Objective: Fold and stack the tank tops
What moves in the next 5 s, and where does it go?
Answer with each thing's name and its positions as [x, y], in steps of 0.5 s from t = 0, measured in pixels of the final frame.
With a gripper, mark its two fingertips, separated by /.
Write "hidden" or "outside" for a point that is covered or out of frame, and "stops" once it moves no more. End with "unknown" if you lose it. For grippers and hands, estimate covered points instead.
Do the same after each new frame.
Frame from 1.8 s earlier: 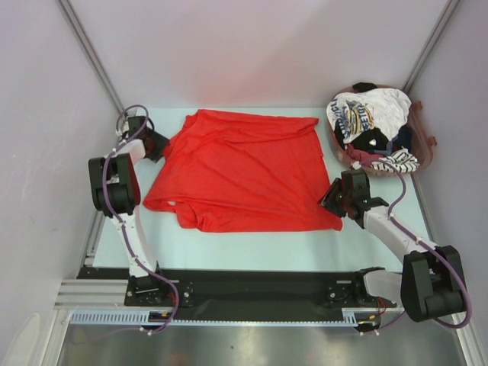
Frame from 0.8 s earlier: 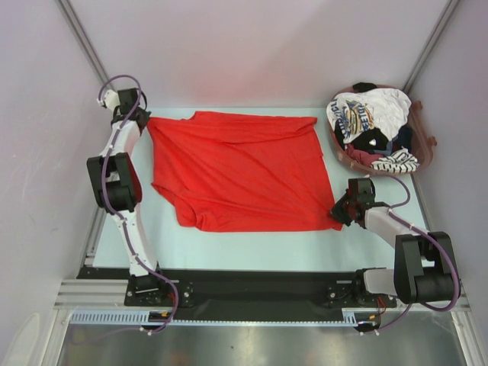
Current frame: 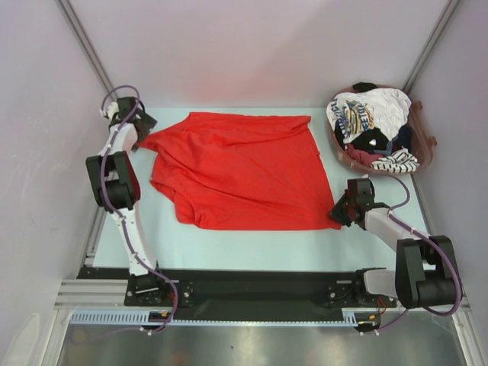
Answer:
robot's left gripper: [139, 145]/[152, 127] [165, 179]/[183, 163] [187, 219]/[203, 209] [198, 212]/[198, 212] [195, 217]/[195, 217] [192, 228]/[192, 228] [186, 227]/[186, 227] [187, 231]/[187, 231] [187, 231]/[187, 231] [187, 230]/[187, 230] [186, 226]/[186, 226]
robot's right gripper: [328, 214]/[330, 215] [331, 210]/[334, 212] [334, 210]/[337, 212] [336, 213]/[340, 215] [335, 219]/[342, 225] [337, 228]/[339, 229] [343, 225]/[348, 230] [335, 223]/[342, 230] [334, 219]/[338, 224] [337, 222]/[337, 222] [343, 208]/[343, 208]

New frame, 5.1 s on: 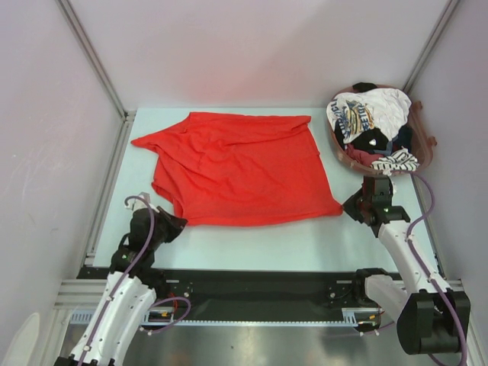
robot's left gripper: [185, 221]/[185, 221] [180, 215]/[181, 215] [186, 226]/[190, 223] [188, 233]/[197, 228] [184, 223]/[192, 219] [190, 227]/[198, 223] [193, 224]/[198, 221] [194, 225]/[198, 223] [193, 224]/[193, 224] [186, 214]/[186, 214] [178, 213]/[178, 213]

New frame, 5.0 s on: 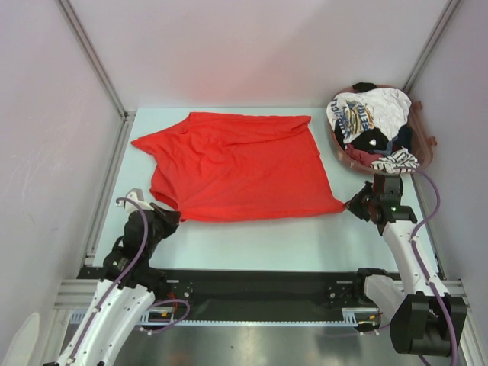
red tank top: [239, 168] [238, 157] [239, 145] [120, 212] [107, 219] [165, 185] [196, 180] [204, 179] stops
robot's left gripper: [178, 213]/[178, 213] [162, 175]/[162, 175] [120, 135]/[120, 135] outside [107, 105]/[107, 105] [146, 55]/[146, 55] [186, 72]/[186, 72] [180, 73]/[180, 73] stops
robot's right gripper: [345, 205]/[345, 205] [357, 153]/[357, 153] [384, 94]/[384, 94] outside [302, 150]/[308, 151] [262, 176]/[270, 170] [256, 214]/[264, 204] [244, 227]/[250, 216] [229, 228]/[236, 217] [225, 221]/[234, 211] [229, 210]/[235, 204]

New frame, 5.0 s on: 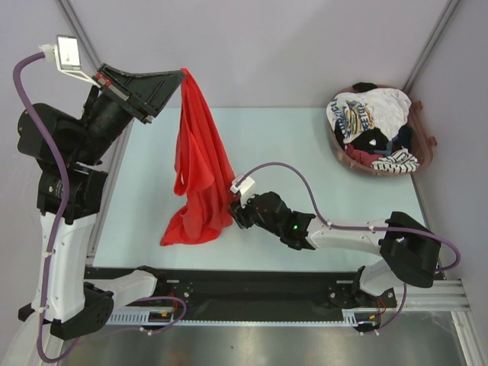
red tank top: [201, 178] [201, 178] [201, 178] [202, 178] [214, 163] [228, 153] [250, 166] [244, 195] [237, 142] [234, 85] [237, 126]
robot's left gripper: [182, 70]/[182, 70] [184, 70]/[184, 70] [185, 71]/[185, 71] [185, 71]/[185, 71] [183, 73]/[183, 73] [130, 51]/[130, 51] [69, 109]/[69, 109] [90, 73]/[90, 73] [135, 49]/[135, 49] [118, 20]/[118, 20] [175, 138]/[175, 138]
robot's right gripper: [229, 211]/[235, 204] [229, 216]/[236, 208] [230, 216]/[235, 210] [229, 212]/[229, 212] [269, 185]/[269, 185] [339, 98]/[339, 98] [403, 83]/[403, 83] [394, 49]/[394, 49] [327, 42]/[327, 42] [347, 4]/[347, 4] [323, 133]/[323, 133]

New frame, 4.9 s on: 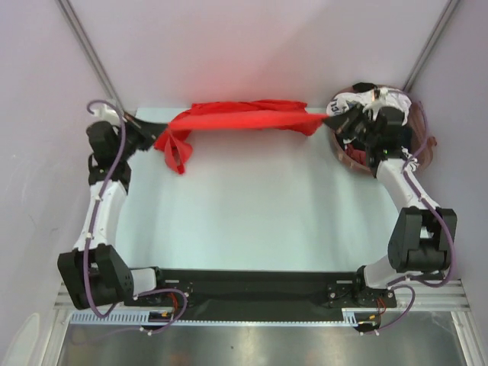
red tank top: [236, 122] [242, 150] [244, 162] [245, 164] [242, 155] [241, 157] [241, 155] [242, 162] stops
robot's left gripper: [167, 124]/[167, 124] [188, 185]/[188, 185] [184, 214]/[184, 214] [177, 220]/[177, 220] [162, 174]/[162, 174] [176, 206]/[176, 206] [177, 190]/[177, 190] [184, 229]/[184, 229] [176, 217]/[176, 217] [172, 221]/[172, 221] [172, 221]/[172, 221]
robot's right gripper: [323, 119]/[323, 119] [326, 171]/[326, 171] [331, 215]/[331, 215] [334, 222]/[334, 222] [341, 170]/[341, 170] [337, 201]/[337, 201] [333, 181]/[333, 181] [335, 226]/[335, 226] [335, 213]/[335, 213] [331, 227]/[331, 227] [332, 219]/[332, 219]

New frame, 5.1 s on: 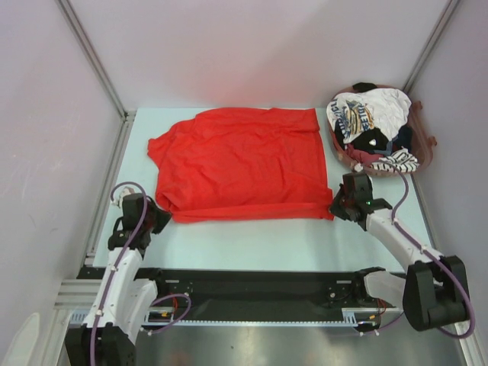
robot's left gripper: [169, 214]/[169, 214] [170, 200]/[170, 200] [172, 182]/[172, 182] [175, 173]/[175, 173] [168, 175]/[180, 161] [164, 181]/[178, 167] [164, 206]/[178, 190] [164, 205]/[177, 189] [158, 211]/[171, 195] [168, 218]/[175, 211] [164, 211]/[164, 211]
robot's right gripper: [330, 210]/[330, 210] [331, 188]/[331, 188] [329, 176]/[329, 176] [327, 171]/[327, 171] [319, 161]/[330, 166] [328, 178]/[340, 185] [329, 192]/[338, 202] [329, 192]/[330, 195] [342, 202]/[342, 202] [348, 206]/[348, 206] [348, 206]/[348, 206]

